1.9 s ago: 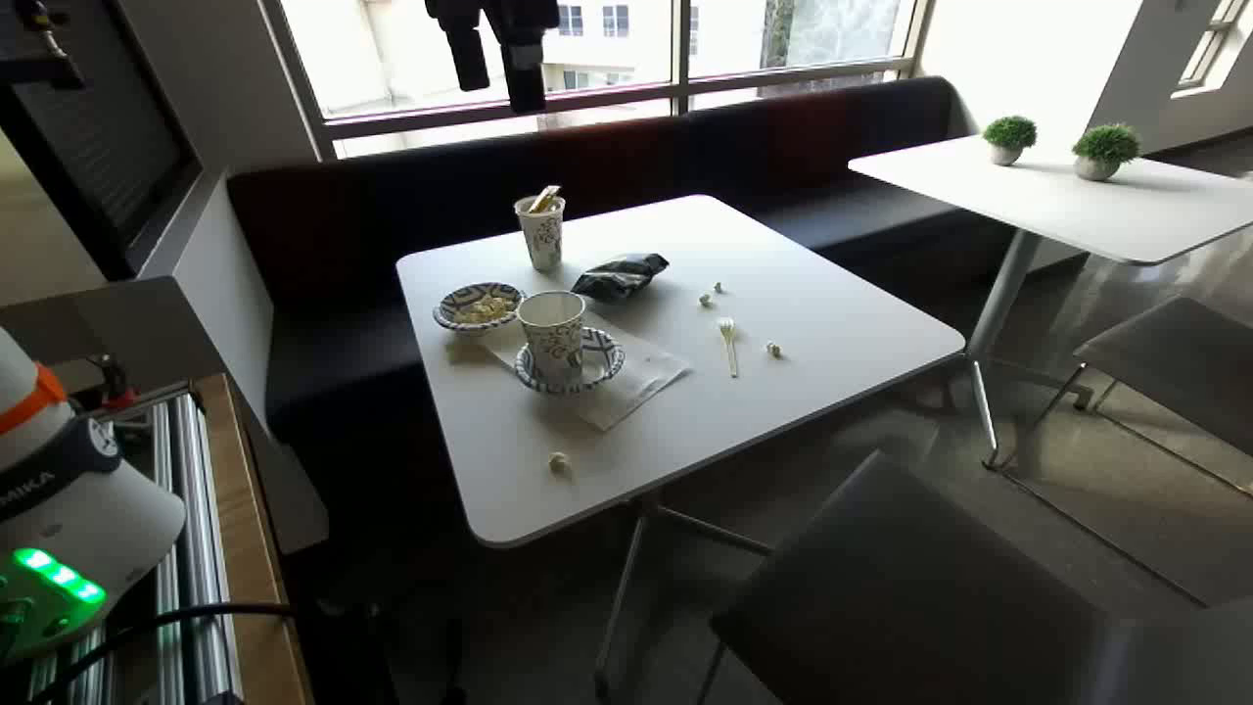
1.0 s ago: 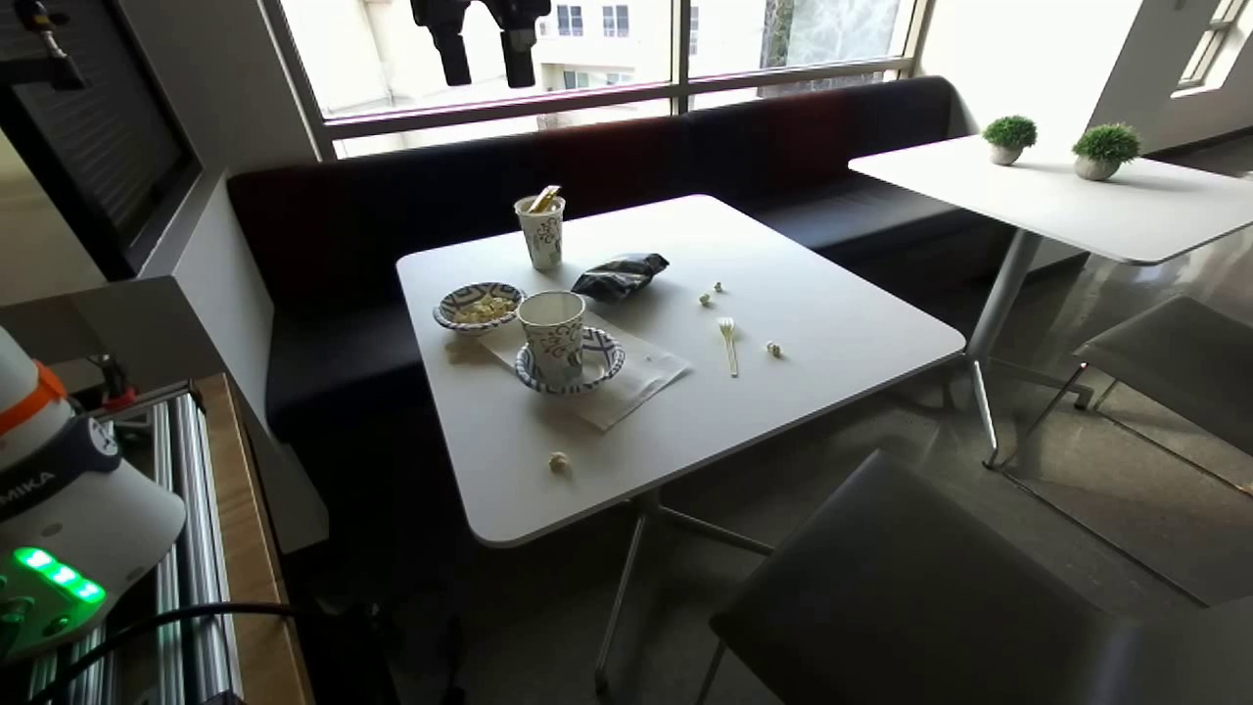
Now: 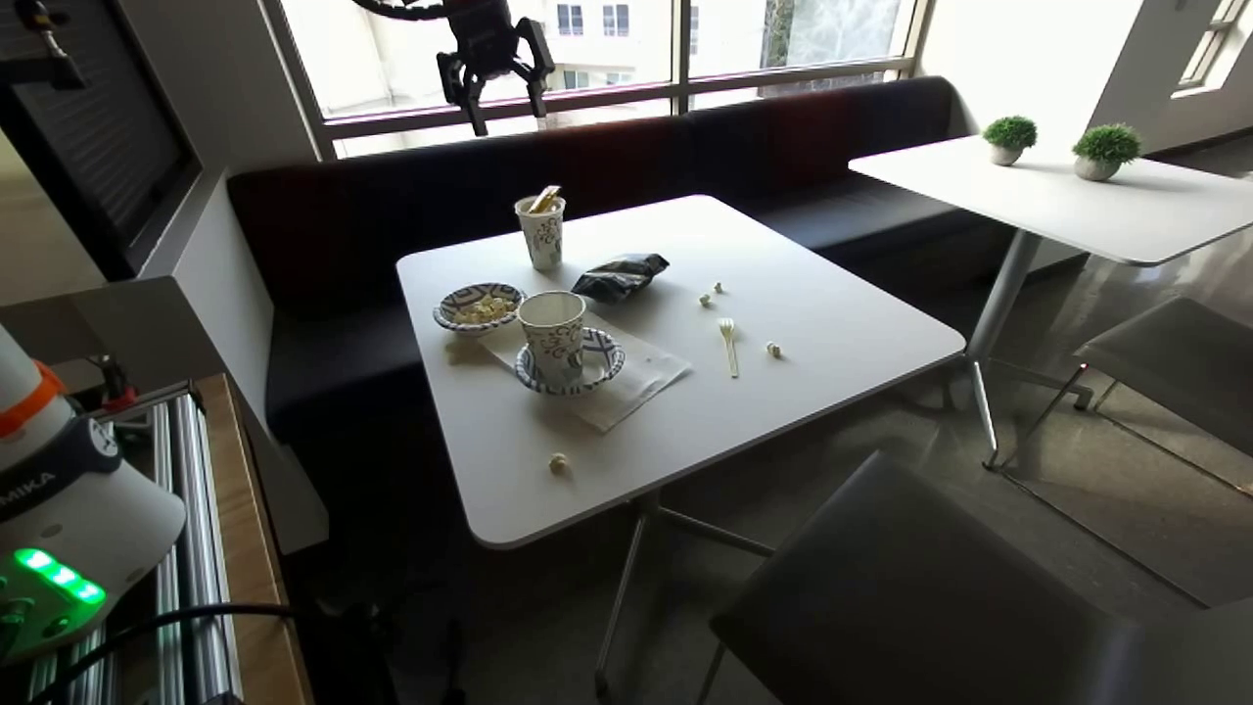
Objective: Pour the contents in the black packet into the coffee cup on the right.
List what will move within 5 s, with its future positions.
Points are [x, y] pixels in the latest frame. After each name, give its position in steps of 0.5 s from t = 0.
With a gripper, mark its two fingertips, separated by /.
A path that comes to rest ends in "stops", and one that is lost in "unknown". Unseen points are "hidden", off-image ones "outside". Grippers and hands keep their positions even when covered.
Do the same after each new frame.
black snack packet: [619, 276] [619, 276] [619, 276] [619, 276] [619, 276] [619, 276] [620, 278] [622, 275] [618, 257] [592, 211] [560, 190]
gripper: [541, 117]/[487, 135] [542, 108]/[488, 127] [555, 160]/[506, 173] [574, 236]/[530, 240] [602, 251]/[564, 252] [604, 258]/[579, 263] [605, 268]/[588, 273] [601, 275]/[598, 276] [602, 251]/[602, 251] [581, 179]/[580, 179] [541, 169]/[541, 169]

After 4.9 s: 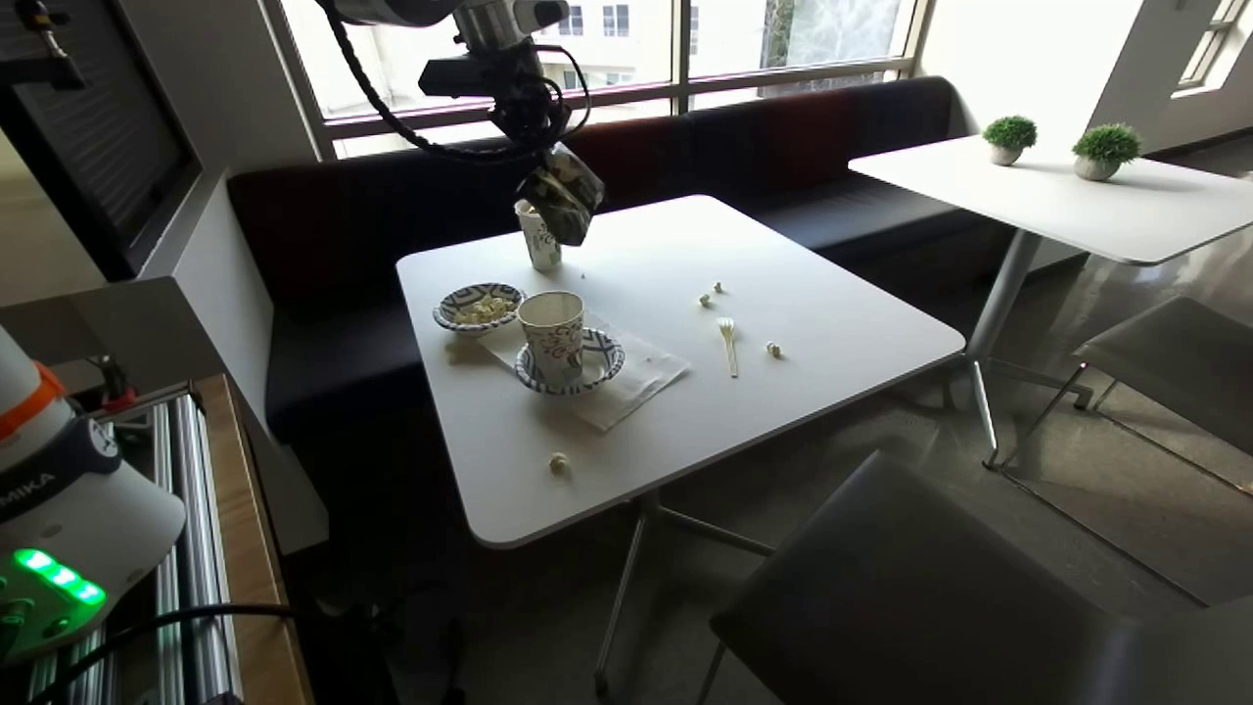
black snack packet: [562, 194] [555, 181] [556, 180] [556, 180] [561, 181] [566, 182] [567, 178] [566, 179] [562, 178] [548, 163] [542, 163]
gripper: [550, 168]/[549, 168] [538, 150]/[538, 150] [538, 149]/[537, 149] [538, 149]/[537, 149] [538, 149]/[538, 149] [550, 152]/[549, 152] [545, 146]/[544, 146] [555, 147]/[555, 147] [544, 152]/[544, 151] [532, 127]/[531, 126] [531, 128]/[530, 127]

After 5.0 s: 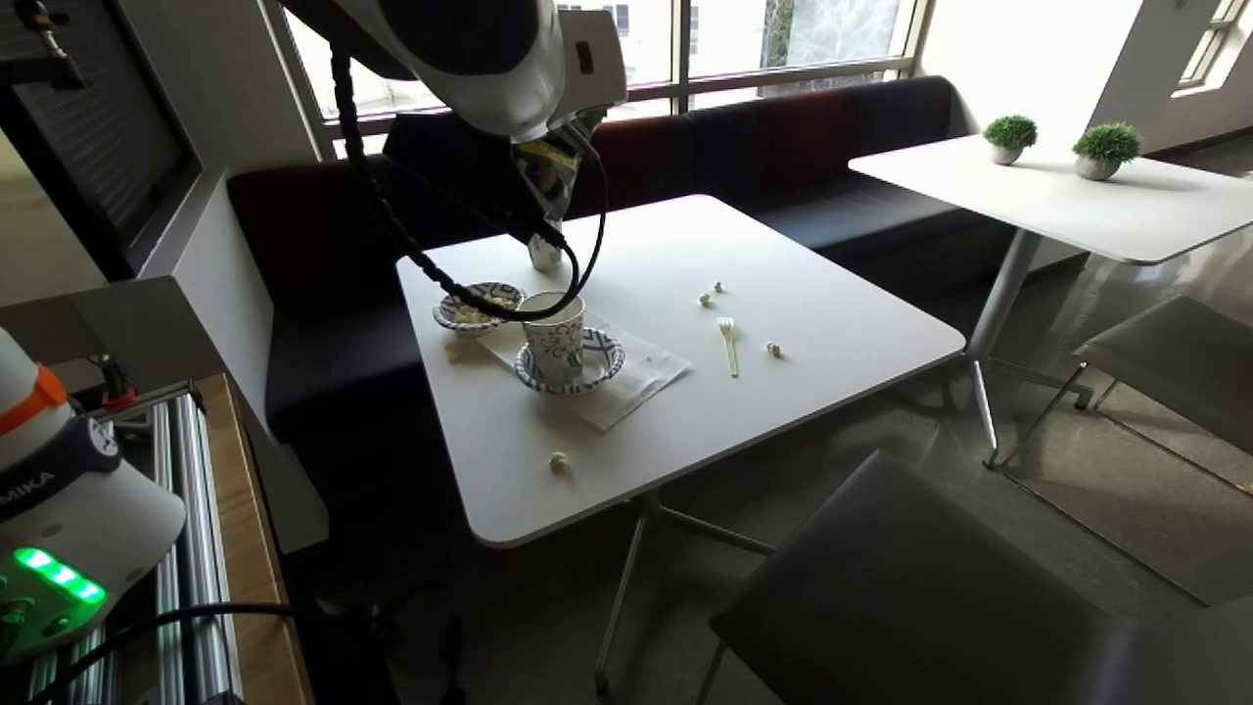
black snack packet: [542, 163] [545, 167] [548, 171] [553, 175] [565, 181] [578, 187] [580, 189] [566, 185] [552, 182] [524, 174] [504, 171]
gripper: [531, 128]/[530, 127] [538, 136]/[537, 136] [541, 133]/[540, 133] [551, 139]/[550, 138] [556, 146]/[556, 146] [553, 147]/[552, 147] [567, 166]/[566, 166] [553, 168]/[552, 168] [538, 168]/[538, 167] [506, 122]/[506, 122] [521, 102]/[520, 102]

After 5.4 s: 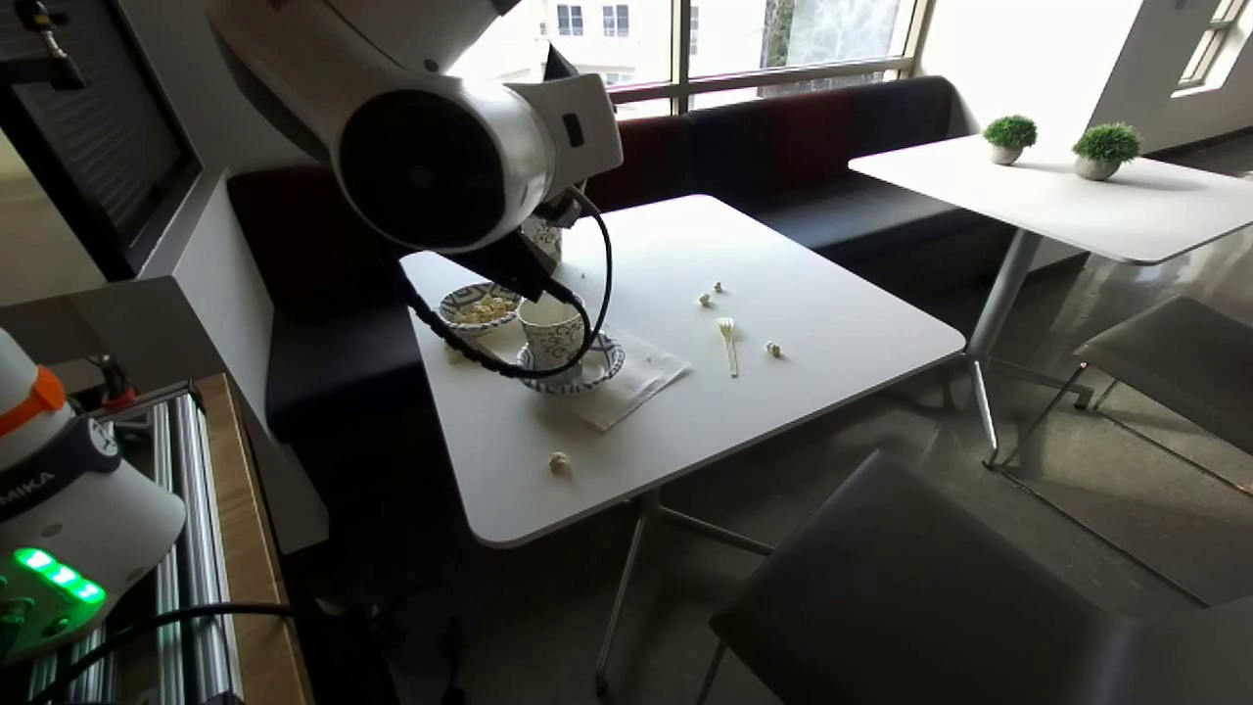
black snack packet: [523, 184] [534, 200] [535, 199] [535, 198] [532, 198] [524, 205] [521, 214] [527, 218] stops
gripper: [534, 147]/[533, 146] [540, 174]/[540, 174] [539, 167]/[538, 167] [539, 167]/[538, 167] [537, 168]/[536, 168] [535, 177]/[535, 176] [529, 184]/[529, 183] [538, 191]/[538, 191] stops

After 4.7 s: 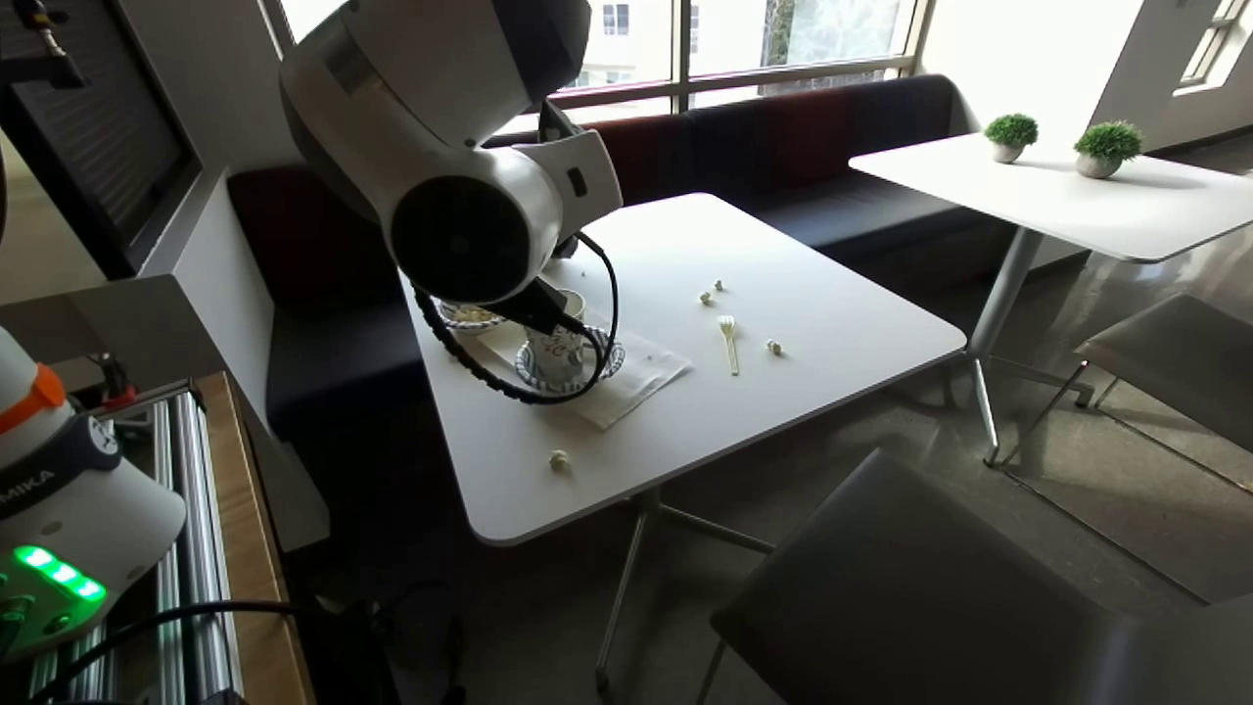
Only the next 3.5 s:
black snack packet: [527, 217] [540, 214] [558, 198] [594, 203] [636, 249] [645, 291] [631, 303] [629, 304]
gripper: [534, 190]/[533, 190] [538, 194]/[537, 193] [540, 192]/[540, 192] [568, 174]/[567, 174] [610, 233]/[610, 233] [619, 282]/[616, 283] [590, 321]/[558, 326] [613, 279]/[563, 284]

